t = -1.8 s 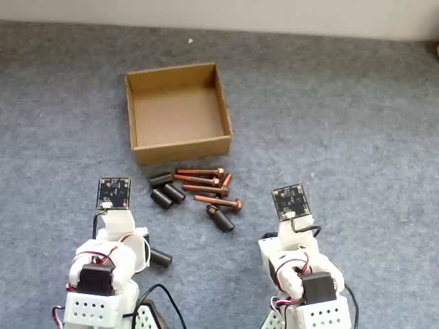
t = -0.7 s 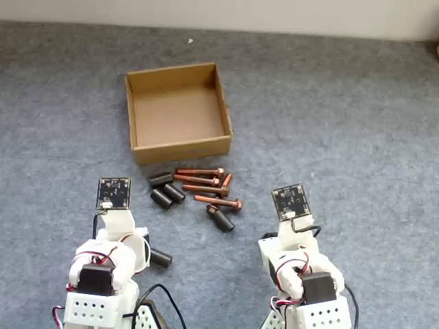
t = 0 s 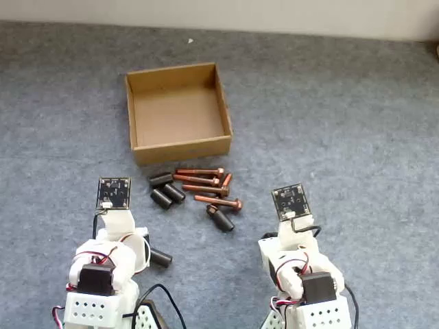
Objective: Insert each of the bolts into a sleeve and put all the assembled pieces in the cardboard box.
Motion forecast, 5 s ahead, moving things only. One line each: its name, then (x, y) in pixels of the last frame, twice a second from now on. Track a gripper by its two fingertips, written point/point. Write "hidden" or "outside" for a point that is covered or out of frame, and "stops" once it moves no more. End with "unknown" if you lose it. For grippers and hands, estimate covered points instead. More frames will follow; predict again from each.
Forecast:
black sleeve: (222, 221) (222, 221) (222, 221) (222, 221) (222, 221) hidden hidden hidden (302, 186) (344, 180) (352, 181)
left gripper: (126, 237)/(133, 237) (125, 236)/(132, 236) (122, 233)/(129, 233) (114, 227)/(121, 228) (110, 226)/(117, 228) (110, 226)/(117, 228) (110, 226)/(117, 228) (104, 206)/(112, 209) (118, 182)/(128, 192) (176, 179)/(182, 199) (216, 186)/(216, 208)
right gripper: (267, 235)/(274, 234) (268, 235)/(275, 233) (272, 231)/(278, 230) (255, 224)/(266, 218) (224, 222)/(241, 211) (220, 223)/(236, 213) (217, 223)/(231, 215) (244, 208)/(257, 204) (295, 186)/(309, 188) (336, 176)/(350, 184) (344, 177)/(358, 185)

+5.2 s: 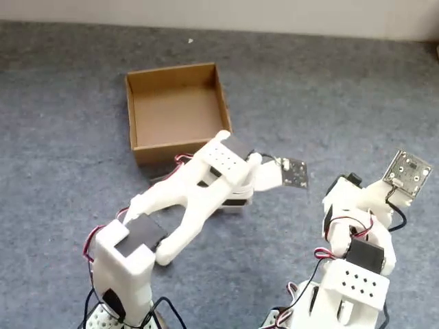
black sleeve: (353, 181) (353, 181) (353, 181) (326, 176) (283, 174) (232, 177) (197, 187) (188, 199) (188, 199) (181, 202) (185, 201)
copper bolt: hidden hidden hidden hidden (182, 145) (175, 156) (170, 166) (172, 167) (172, 167) (164, 162) (173, 177)
left gripper: (223, 191)/(222, 210) (226, 199)/(225, 208) (214, 178)/(216, 186) (199, 160)/(207, 166) (181, 141)/(193, 144) (163, 141)/(179, 141) (152, 150)/(169, 146) (154, 152)/(172, 148) (154, 152)/(172, 148) (145, 149)/(162, 144) (155, 164)/(173, 162)
right gripper: (345, 177)/(359, 186) (345, 177)/(359, 186) (345, 177)/(359, 186) (318, 173)/(334, 179) (275, 173)/(292, 175) (223, 178)/(241, 173) (187, 190)/(204, 177) (178, 203)/(190, 184) (178, 203)/(191, 184) (171, 207)/(185, 189) (175, 206)/(188, 186)

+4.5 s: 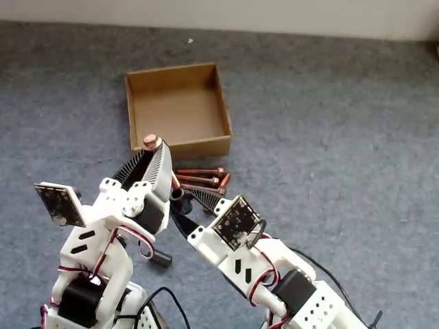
black sleeve: (181, 202) (185, 201) (188, 200) (209, 192) (230, 184) (230, 165) (212, 125) (200, 104) hidden hidden (215, 134)
copper bolt: (164, 162) (173, 177) (182, 192) (206, 186) (230, 180) (230, 163) (212, 124) (203, 110) (209, 121) hidden (215, 123)
left gripper: (145, 149)/(162, 144) (155, 164)/(173, 162) (166, 179)/(183, 180) (139, 182)/(154, 184) (112, 184)/(124, 187) (109, 203)/(120, 205) (111, 208)/(121, 210) (111, 207)/(121, 208) (111, 207)/(121, 208) (107, 204)/(117, 206) (100, 200)/(109, 202)
right gripper: (171, 207)/(185, 189) (175, 206)/(188, 186) (178, 204)/(190, 183) (200, 193)/(214, 178) (221, 181)/(238, 174) (222, 167)/(237, 162) (205, 128)/(220, 125) (194, 114)/(211, 110) (196, 138)/(217, 131) (182, 172)/(200, 161) (162, 197)/(178, 184)

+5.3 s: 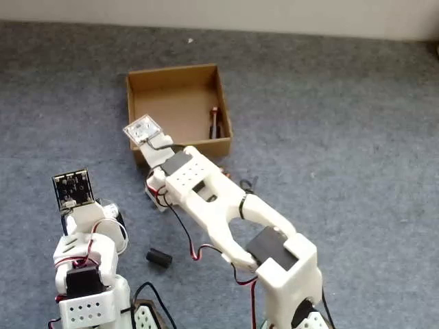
black sleeve: hidden hidden hidden hidden hidden (264, 191) (279, 182) (289, 180) stops
copper bolt: hidden hidden hidden hidden (202, 191) (202, 191) (202, 191) (202, 191) (204, 191) (209, 195) (212, 195)
left gripper: (99, 200)/(109, 202) (99, 200)/(109, 202) (99, 200)/(109, 202) (97, 201)/(109, 203) (87, 197)/(110, 202) (94, 187)/(122, 198) (133, 178)/(148, 198) (178, 173)/(184, 196) (200, 175)/(202, 196) (210, 183)/(210, 200) (215, 189)/(214, 202)
right gripper: (160, 197)/(178, 184) (162, 197)/(176, 187) (163, 197)/(175, 189) (189, 197)/(200, 190) (233, 203)/(246, 199) (257, 193)/(270, 192) (273, 184)/(286, 184) (282, 181)/(296, 182) stops

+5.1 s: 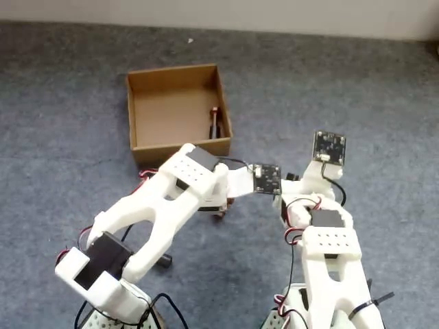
black sleeve: (292, 180) (292, 180) (292, 182) (292, 182) (295, 180) (289, 176) (263, 175) (227, 181) (209, 186) stops
copper bolt: (212, 195) (212, 193) hidden hidden hidden hidden (181, 161) (180, 154) (196, 157) (203, 156) (204, 157)
left gripper: (216, 191)/(215, 203) (217, 190)/(217, 199) (219, 190)/(218, 199) (217, 188)/(217, 198) (213, 181)/(213, 191) (194, 177)/(200, 185) (179, 162)/(190, 169) (171, 145)/(186, 151) (186, 147)/(201, 151) (193, 144)/(208, 149) (195, 144)/(208, 149)
right gripper: (285, 180)/(298, 182) (285, 180)/(298, 182) (285, 182)/(299, 184) (285, 182)/(298, 184) (288, 180)/(302, 183) (280, 179)/(296, 181) (254, 178)/(271, 177) (217, 185)/(234, 176) (200, 192)/(214, 176) stops

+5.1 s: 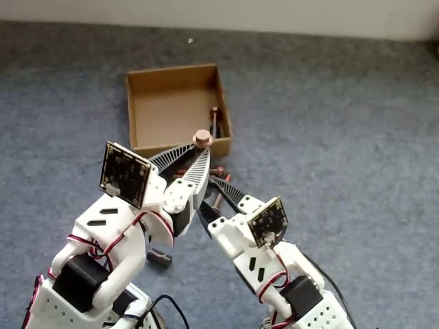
black sleeve: (207, 187) (203, 188) (198, 190) (196, 189) (195, 186) (198, 186) (199, 185) (220, 187) (232, 179) (216, 137) (202, 115)
copper bolt: (204, 157) (200, 159) (195, 161) (188, 162) (184, 159) (193, 166) (197, 176) (220, 182) (232, 175) (216, 134) (202, 113)
left gripper: (195, 145)/(209, 149) (189, 146)/(204, 151) (184, 148)/(200, 153) (175, 151)/(192, 155) (168, 150)/(185, 152) (181, 158)/(197, 163) (185, 171)/(207, 185) (134, 180)/(157, 188) (102, 191)/(120, 193) (104, 196)/(119, 198) (104, 196)/(119, 198)
right gripper: (197, 195)/(211, 178) (193, 197)/(207, 179) (189, 200)/(203, 180) (187, 199)/(201, 178) (185, 196)/(201, 175) (188, 194)/(203, 173) (189, 189)/(208, 170) (211, 188)/(229, 176) (223, 181)/(240, 174) (207, 140)/(224, 135) (194, 118)/(211, 113)

